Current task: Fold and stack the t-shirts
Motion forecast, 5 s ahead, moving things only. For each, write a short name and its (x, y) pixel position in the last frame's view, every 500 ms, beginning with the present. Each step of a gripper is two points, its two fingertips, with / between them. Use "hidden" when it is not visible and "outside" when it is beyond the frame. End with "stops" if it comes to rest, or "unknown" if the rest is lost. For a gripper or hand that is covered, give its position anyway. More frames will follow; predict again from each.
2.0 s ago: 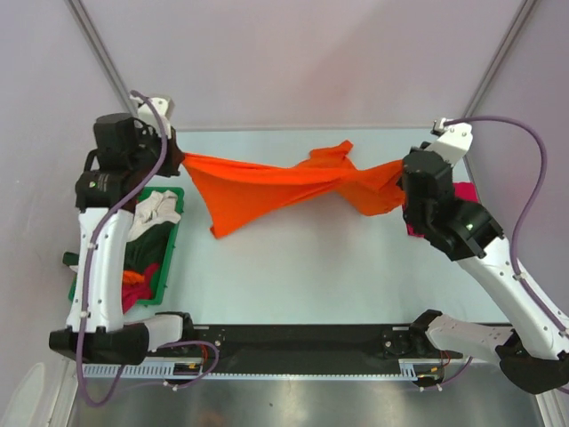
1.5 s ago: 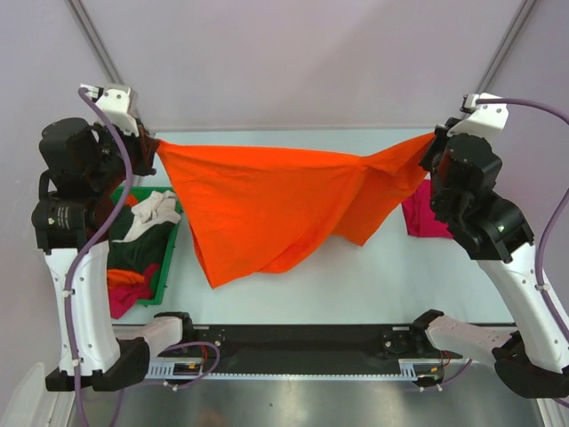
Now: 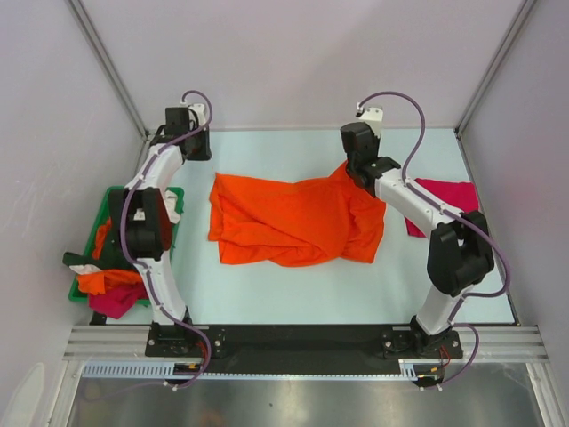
orange t-shirt: (298, 219) (298, 219) (298, 219) (298, 219) (298, 219) (298, 219) (298, 213) (292, 200) (283, 199) (281, 183) (283, 147)
robot's left gripper: (205, 155)/(211, 155) (212, 178)/(221, 177) (220, 194)/(229, 194) (219, 197)/(229, 197) (220, 194)/(228, 194) (223, 198)/(223, 198) (205, 161)/(205, 161) (179, 158)/(179, 158) (152, 165)/(152, 165) (171, 129)/(171, 129) (137, 42)/(137, 42)
robot's right gripper: (367, 150)/(367, 150) (364, 147)/(364, 147) (363, 148)/(363, 148) (362, 152)/(362, 152) (363, 154)/(363, 154) (363, 156)/(363, 156) (383, 142)/(383, 142) (416, 144)/(416, 144) (461, 130)/(461, 130) (414, 94)/(414, 94) (424, 33)/(424, 33)

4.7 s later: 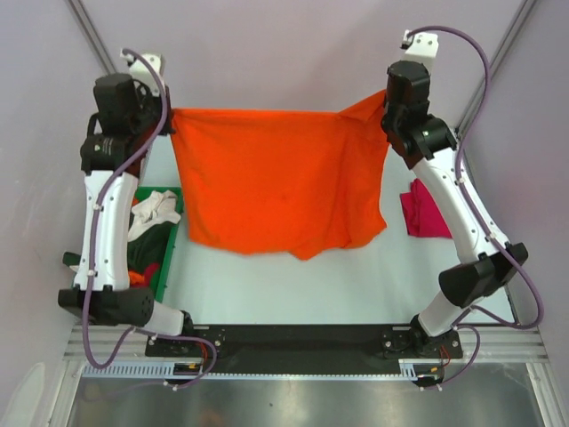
orange t-shirt: (281, 178) (284, 134) (275, 167) (294, 208) (306, 170) (300, 106) (308, 143) (287, 176) (277, 193) (275, 210) (287, 190)
robot's left gripper: (170, 111)/(170, 111) (141, 58)/(141, 58) (128, 131)/(128, 131) (148, 126)/(148, 126) (200, 113)/(200, 113) (181, 32)/(181, 32) (210, 154)/(210, 154) (196, 172)/(196, 172) (166, 157)/(166, 157) (136, 157)/(136, 157) (139, 141)/(139, 141)
robot's right gripper: (409, 85)/(409, 85) (419, 44)/(419, 44) (424, 90)/(424, 90) (449, 49)/(449, 49) (411, 67)/(411, 67) (413, 9)/(413, 9) (372, 124)/(372, 124) (357, 178)/(357, 178) (398, 165)/(398, 165) (441, 107)/(441, 107) (436, 72)/(436, 72)

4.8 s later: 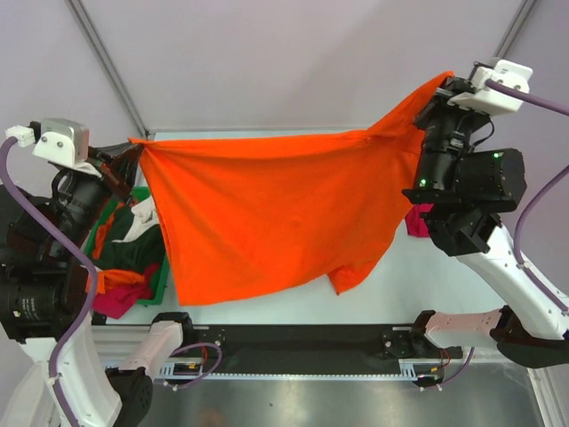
orange t-shirt: (282, 204) (297, 167) (285, 126) (296, 114) (296, 142) (292, 172) (292, 187) (293, 199) (294, 206) (293, 212) (292, 213)
robot's left gripper: (140, 139)/(140, 139) (155, 121)/(155, 121) (173, 48)/(173, 48) (175, 31)/(175, 31) (210, 161)/(210, 161) (212, 207)/(212, 207) (210, 226)/(210, 226) (209, 236)/(209, 236) (201, 236)/(201, 236) (194, 250)/(194, 250) (193, 247)/(193, 247)
robot's right gripper: (450, 73)/(450, 73) (448, 44)/(448, 44) (400, 20)/(400, 20) (407, 7)/(407, 7) (359, 131)/(359, 131) (363, 180)/(363, 180) (358, 226)/(358, 226) (354, 259)/(354, 259) (351, 272)/(351, 272) (365, 281)/(365, 281) (371, 269)/(371, 269)

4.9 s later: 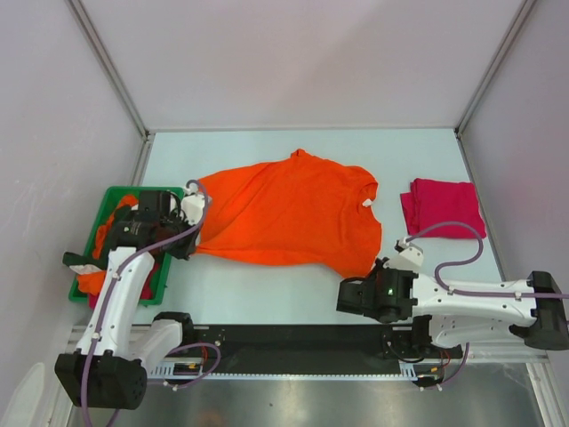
orange t-shirt: (293, 213) (291, 211) (289, 208) (288, 204) stops
robot's left gripper: (194, 250)/(194, 250) (193, 239)/(193, 239) (196, 229)/(196, 229) (195, 220)/(195, 220) (192, 213)/(192, 213) (193, 213)/(193, 213) (185, 202)/(207, 205) (201, 217)/(221, 221) (204, 223)/(223, 227) (199, 229)/(218, 233) (199, 240)/(217, 243)
robot's right gripper: (371, 278)/(371, 278) (381, 244)/(381, 244) (365, 214)/(365, 214) (356, 185)/(356, 185) (353, 178)/(353, 178) (355, 179)/(355, 179) (344, 171)/(372, 176) (351, 216)/(369, 221) (361, 224)/(379, 231) (370, 235)/(374, 236) (375, 234)/(376, 235)

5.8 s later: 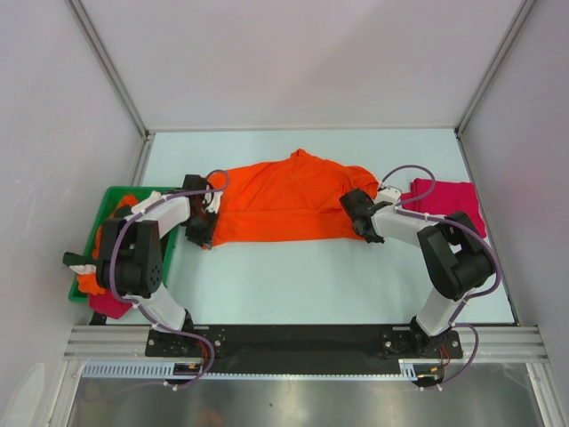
robot's left gripper: (205, 246)/(210, 247) (203, 246)/(203, 246) (192, 245)/(192, 245) (186, 223)/(208, 229) (217, 226)/(219, 226) (221, 228)/(223, 228) (222, 231)/(225, 232) stops
robot's right gripper: (378, 233)/(380, 234) (382, 233)/(383, 234) (390, 233)/(392, 234) (363, 209)/(388, 219) (348, 204)/(348, 204) (345, 210)/(345, 210) (337, 214)/(348, 216) (340, 213)/(340, 213) (332, 199)/(334, 200) (343, 212)/(351, 213) (341, 204)/(349, 206)

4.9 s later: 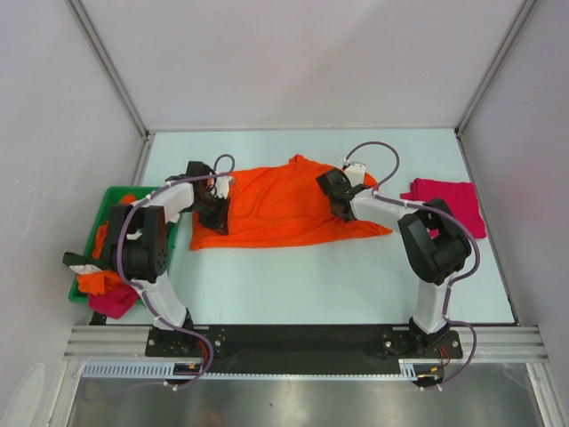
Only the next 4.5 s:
robot's right gripper: (343, 209)/(352, 211) (342, 206)/(348, 208) (345, 209)/(345, 209) (337, 191)/(337, 191) (324, 190)/(324, 190) (307, 187)/(325, 189) (323, 191)/(343, 195) (318, 204)/(325, 205) (335, 194)/(354, 198) (350, 220)/(360, 223)

